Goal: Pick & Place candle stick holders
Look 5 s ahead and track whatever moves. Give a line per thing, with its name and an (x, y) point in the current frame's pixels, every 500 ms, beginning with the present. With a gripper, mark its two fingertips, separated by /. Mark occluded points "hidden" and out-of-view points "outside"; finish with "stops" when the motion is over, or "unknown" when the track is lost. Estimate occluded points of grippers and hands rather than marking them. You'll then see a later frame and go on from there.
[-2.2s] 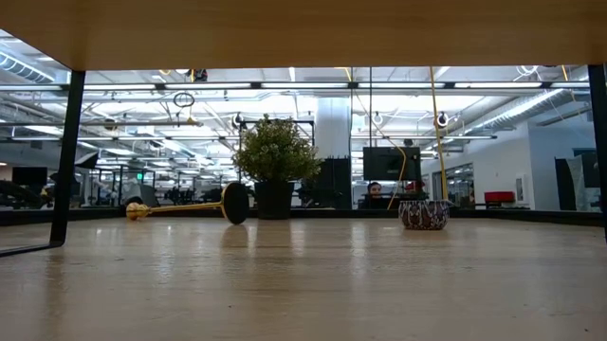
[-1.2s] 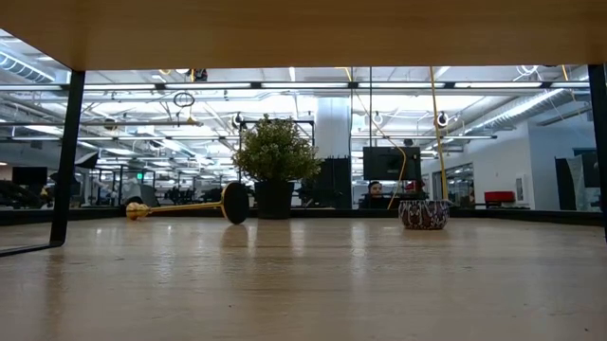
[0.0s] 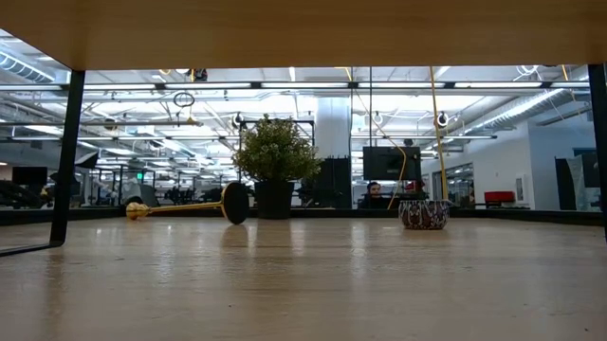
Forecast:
right gripper: outside outside outside outside outside outside outside (412, 124)/(409, 123) (413, 140)/(409, 135) (418, 152)/(409, 155) (423, 185)/(414, 186)

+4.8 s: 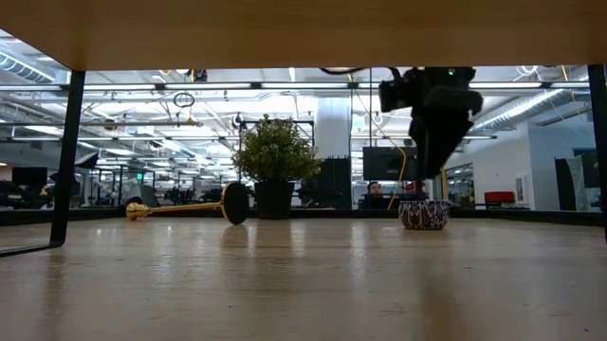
patterned round candle tin: (424, 215) (424, 215) (432, 215) (432, 215) (434, 215) (421, 187) (408, 160) (391, 61) hidden hidden hidden
right gripper: (430, 177)/(419, 179) (414, 197)/(406, 197) (417, 209)/(413, 207) (421, 211)/(416, 209) (431, 227)/(425, 223) (416, 196)/(411, 194) (401, 164)/(398, 165) outside outside outside outside

